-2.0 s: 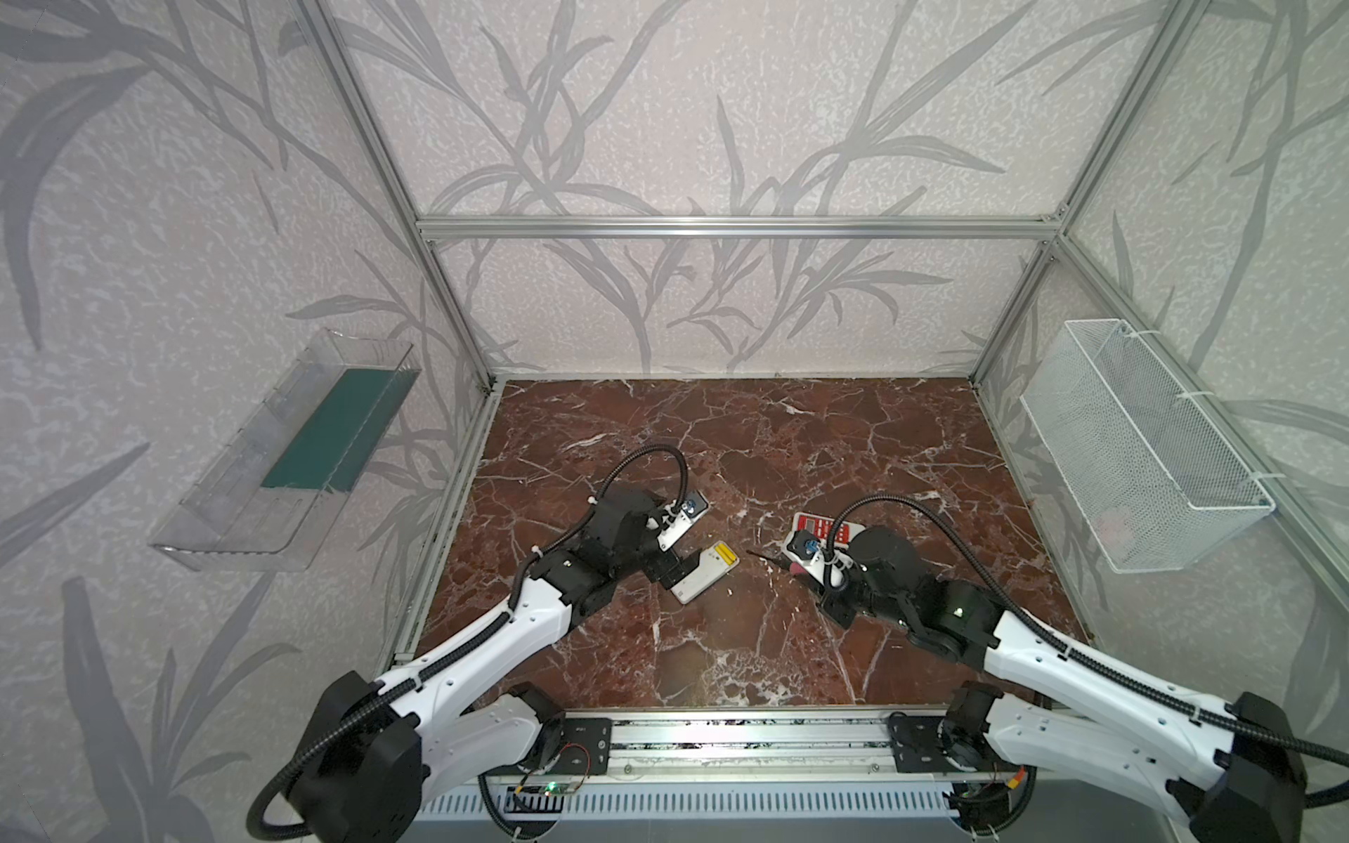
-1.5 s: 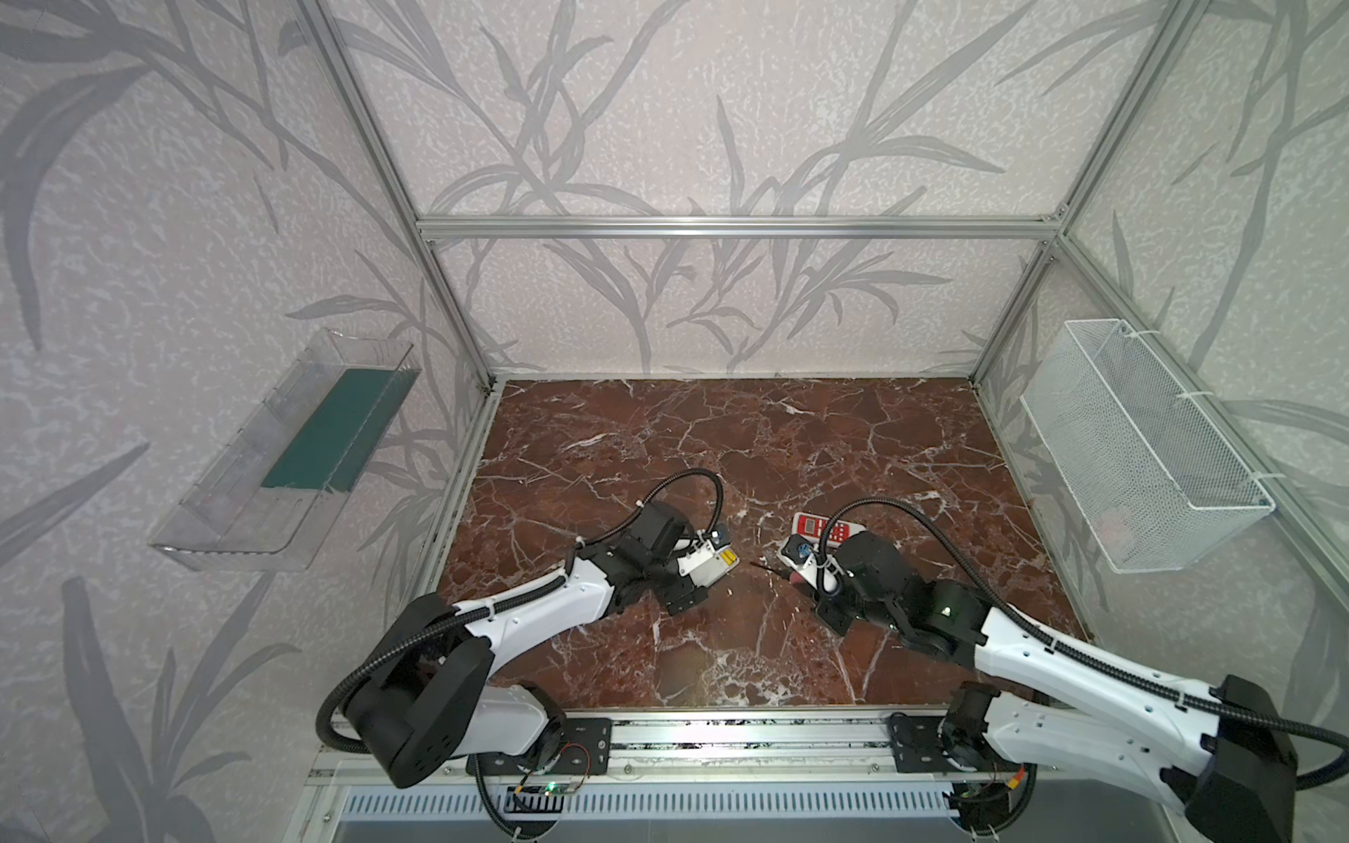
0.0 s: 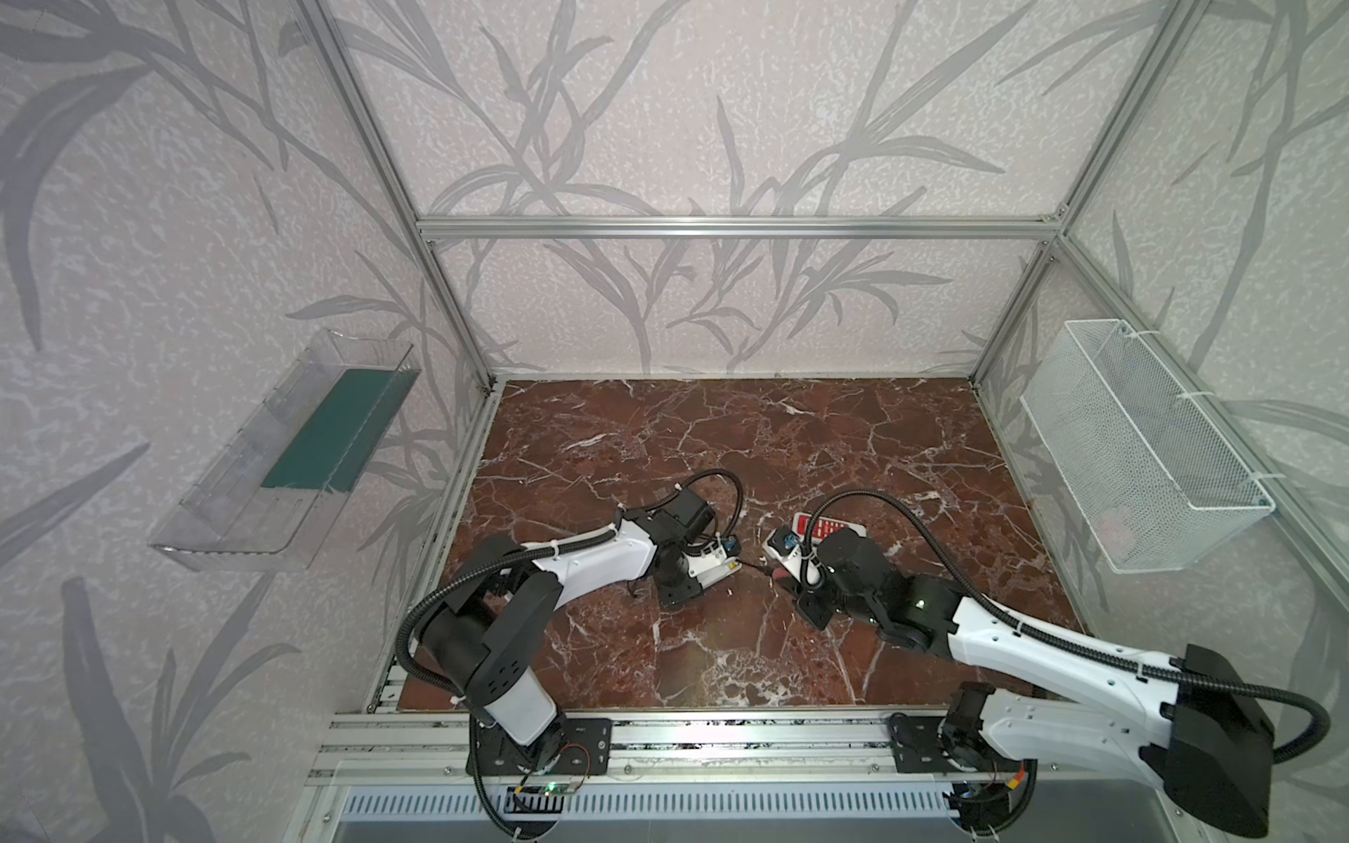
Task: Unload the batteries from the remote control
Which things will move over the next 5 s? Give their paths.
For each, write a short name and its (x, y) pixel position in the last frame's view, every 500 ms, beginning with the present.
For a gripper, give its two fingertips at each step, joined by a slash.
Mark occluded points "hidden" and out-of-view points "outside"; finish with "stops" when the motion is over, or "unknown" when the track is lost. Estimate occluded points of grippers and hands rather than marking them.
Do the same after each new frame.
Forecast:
red-handled screwdriver: (776, 575) (777, 582) (778, 584) (778, 587) (776, 593) (770, 603) stops
robot's right gripper: (778, 581)/(786, 570) (779, 590)/(786, 579) (780, 590)/(787, 580) (779, 594)/(786, 584) (779, 596)/(786, 586) (782, 622)/(790, 613) (771, 623)/(779, 614) (779, 626)/(787, 616) stops

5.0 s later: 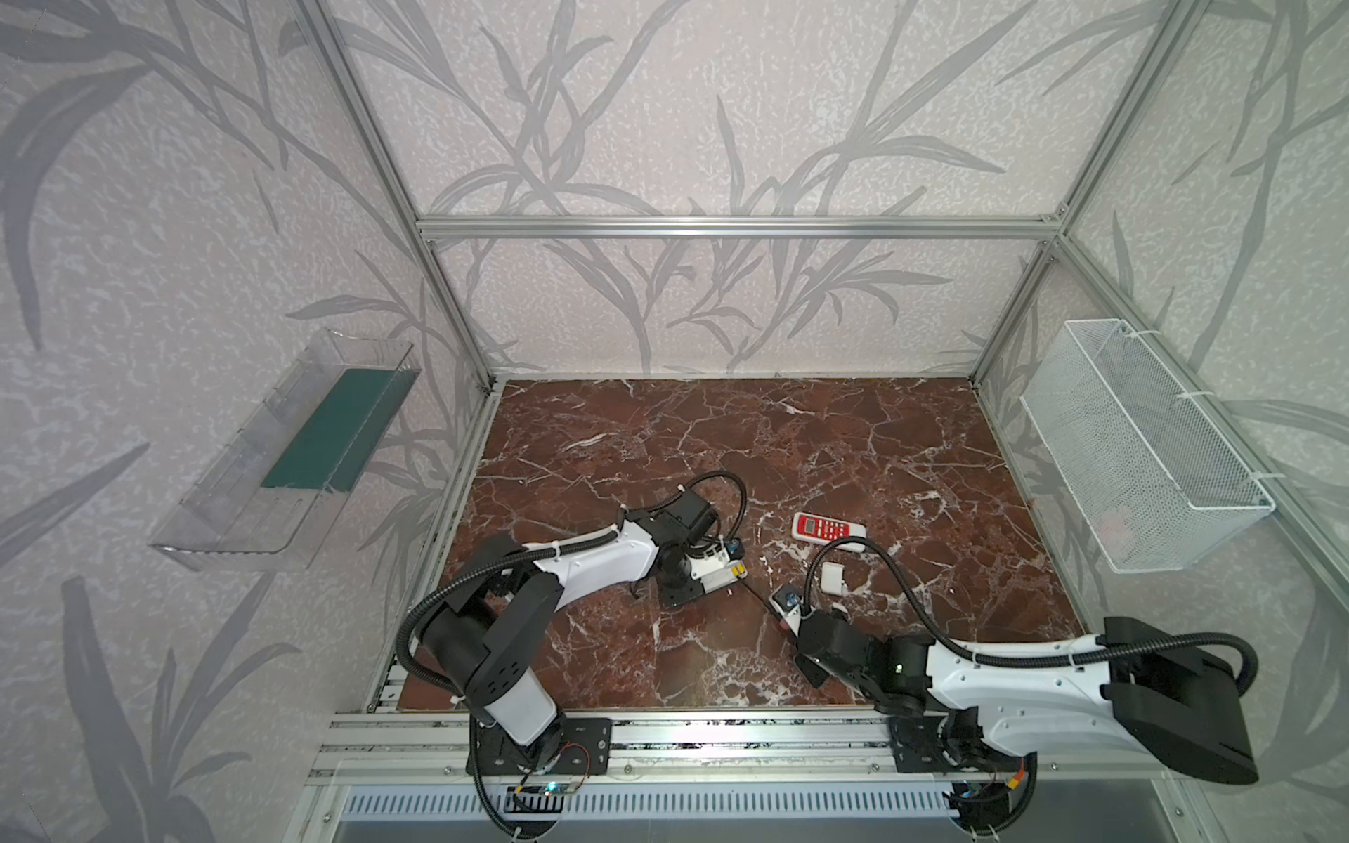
robot's left gripper: (685, 575)/(692, 600) (683, 573)/(691, 599) (683, 575)/(691, 600) (683, 575)/(691, 601) (683, 575)/(690, 601) (673, 561)/(688, 612) (667, 551)/(684, 602) (679, 566)/(694, 610) (678, 583)/(691, 618) stops

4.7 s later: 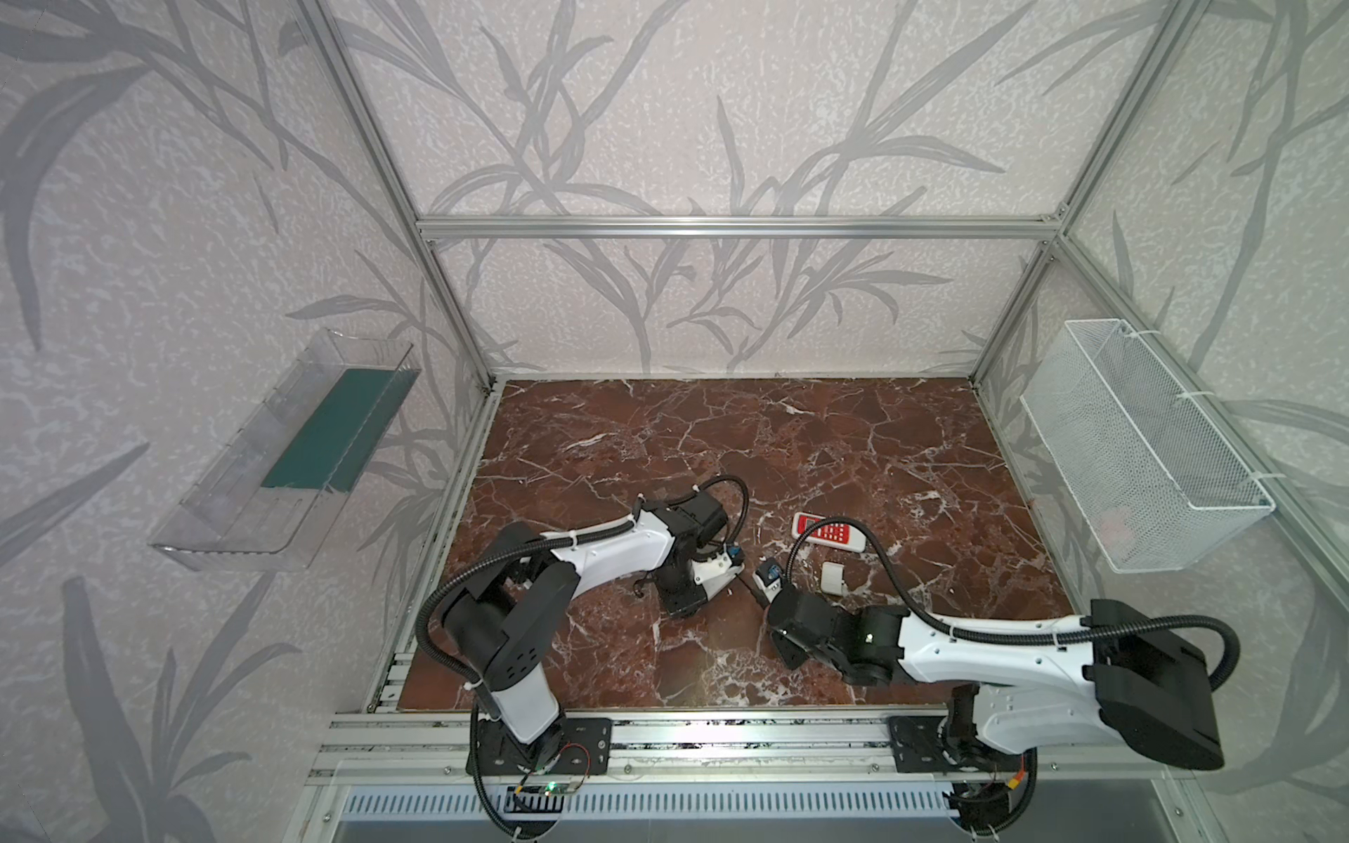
robot's left gripper: (679, 591)/(690, 617) (688, 603)/(696, 619) (689, 603)/(697, 621) (686, 577)/(714, 622) (674, 555)/(716, 589) (682, 563)/(730, 589) (685, 580)/(727, 601) (693, 594)/(722, 608) (699, 595)/(724, 608) stops

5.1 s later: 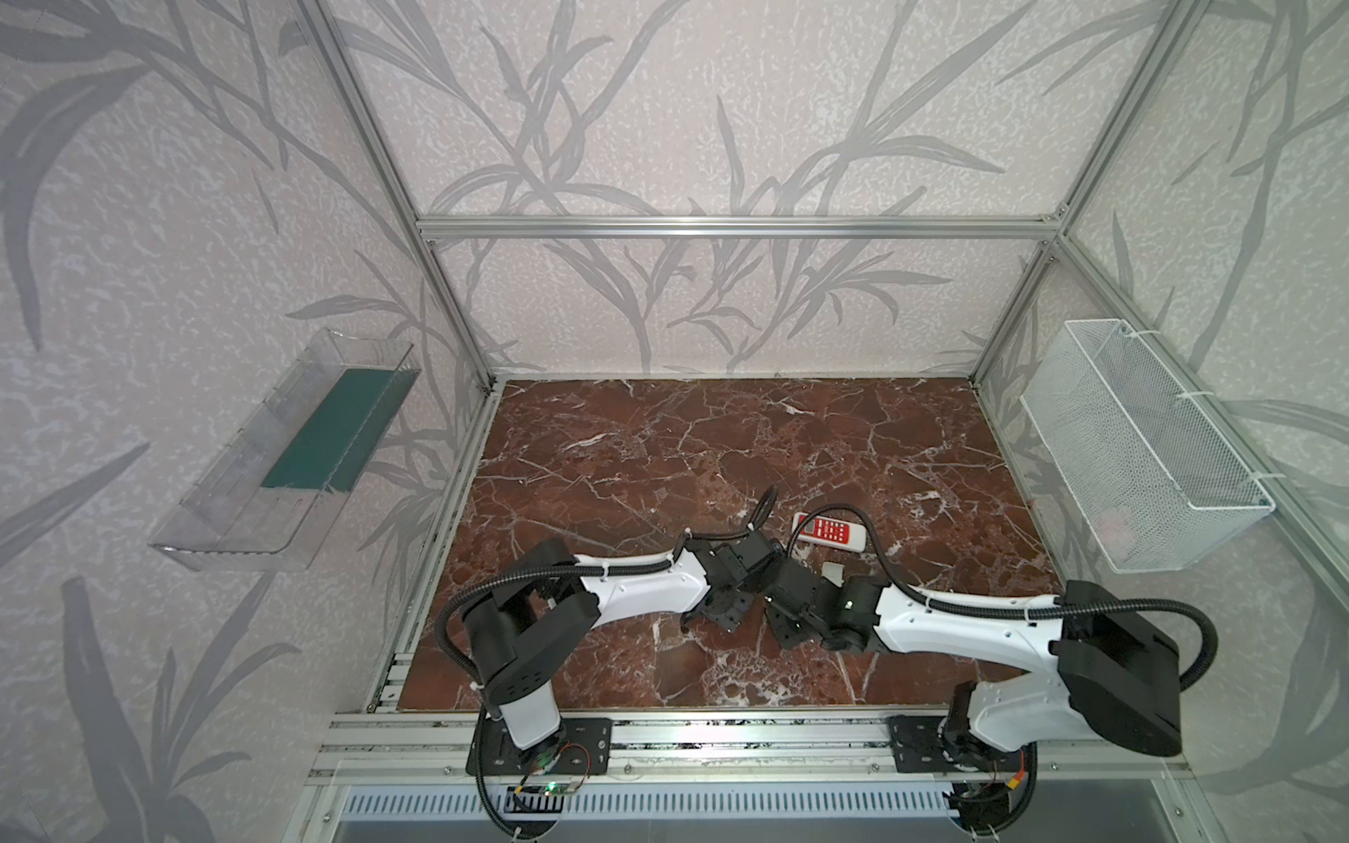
white remote control: hidden hidden hidden hidden (700, 558) (676, 541) (646, 524) (632, 518) (632, 518) (632, 518) hidden
red-handled screwdriver: hidden hidden (780, 588) (794, 584) (807, 580) (797, 585) (777, 579) (765, 569) stops
robot's left gripper: (709, 596)/(732, 613) (711, 596)/(733, 613) (719, 597)/(741, 615) (717, 596)/(738, 615) (696, 578)/(720, 590) (653, 548)/(678, 554) (613, 533)/(644, 536) (602, 529)/(652, 533) (601, 511)/(653, 514) (629, 528)/(680, 532) (652, 537)/(702, 547)
robot's right gripper: (774, 613)/(784, 607) (775, 615)/(785, 610) (783, 614)/(794, 609) (796, 611)/(806, 606) (815, 604)/(826, 600) (807, 610)/(818, 605) (783, 595)/(793, 590) (767, 593)/(788, 581) (763, 570)/(790, 552) (805, 534)/(830, 517) (813, 533)/(829, 508)

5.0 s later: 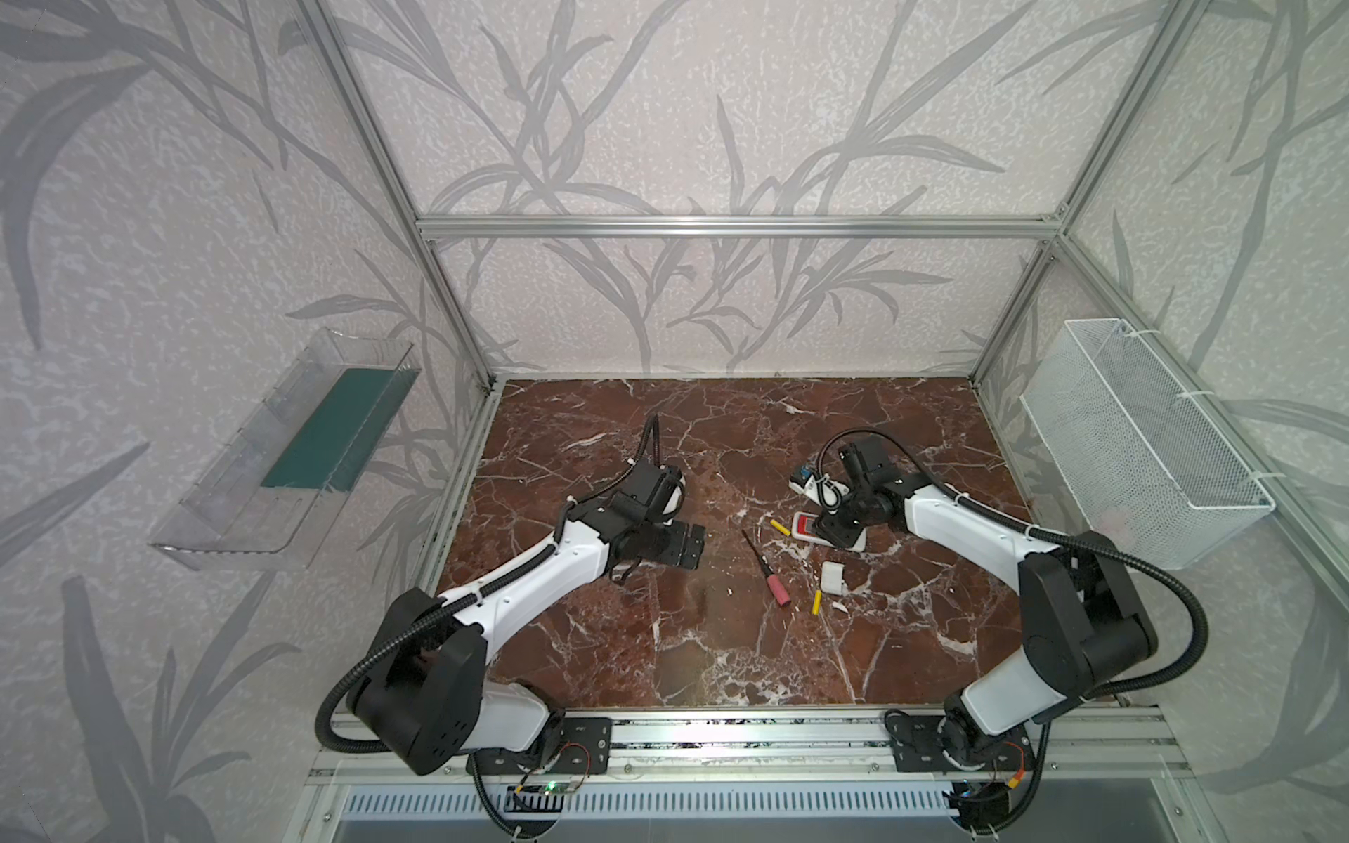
red and white remote control: (828, 531) (828, 531) (828, 528) (828, 528) (821, 522) (810, 517) (798, 533) (784, 540) (770, 541) (763, 543) (759, 543)
robot's left gripper: (652, 537)/(702, 547) (645, 534)/(695, 544) (641, 534)/(692, 545) (641, 534)/(692, 546) (649, 532)/(699, 551) (694, 524)/(725, 574) (720, 515)/(740, 571) (731, 514)/(749, 571) (754, 523)/(765, 567) (758, 538)/(762, 552) (758, 543)/(760, 553)
robot's right gripper: (813, 533)/(829, 508) (820, 546)/(831, 520) (820, 540)/(828, 520) (822, 537)/(826, 530) (817, 527)/(821, 520) (803, 528)/(806, 521) (786, 549)/(789, 542) (779, 555)/(780, 546) (770, 559)/(770, 549) stops

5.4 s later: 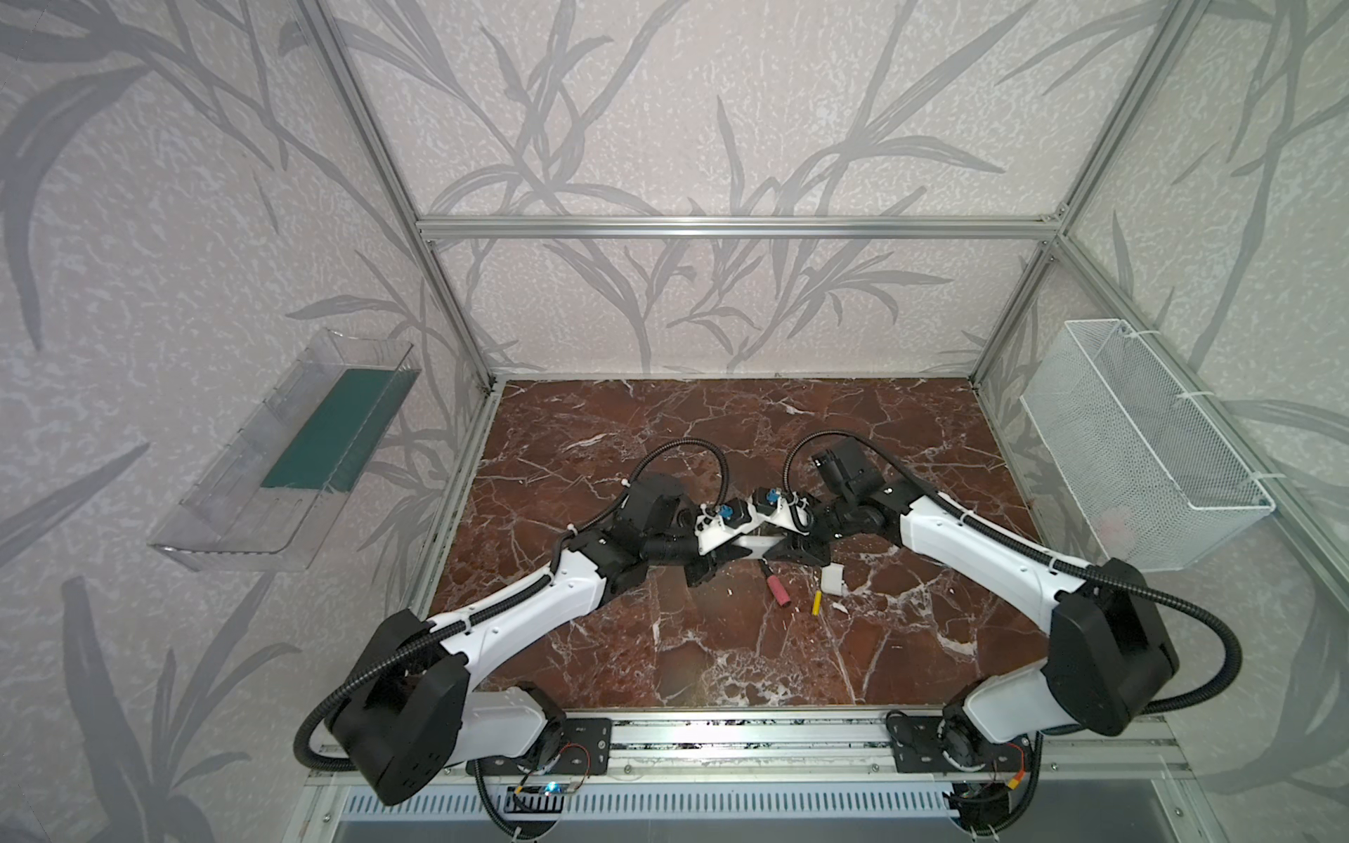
red and white remote control: (752, 540) (742, 520) (733, 505) (737, 509) (751, 515) (754, 516) (752, 514) (745, 509) (742, 504) (733, 505) (717, 512)
white battery cover: hidden hidden (759, 496) (762, 501) (777, 507) (782, 510) (782, 505) (780, 502) (782, 502) (792, 503) (807, 506)
robot's left gripper: (747, 542)/(750, 551) (728, 520)/(732, 526) (714, 502)/(720, 506) (716, 511)/(721, 515) (726, 515)/(731, 521) (728, 518)/(732, 524) (727, 514)/(731, 521) (724, 510)/(729, 517) (719, 505)/(724, 511) (713, 504)/(718, 510) (701, 512)/(707, 516)
robot's right gripper: (765, 557)/(766, 533) (781, 524)/(792, 500) (782, 522)/(794, 507) (776, 506)/(784, 489) (774, 513)/(777, 498) (777, 518)/(777, 503) (777, 510)/(780, 493) (779, 505)/(781, 496) (779, 502)/(779, 499) (783, 503)/(784, 501) (805, 515)/(807, 514)

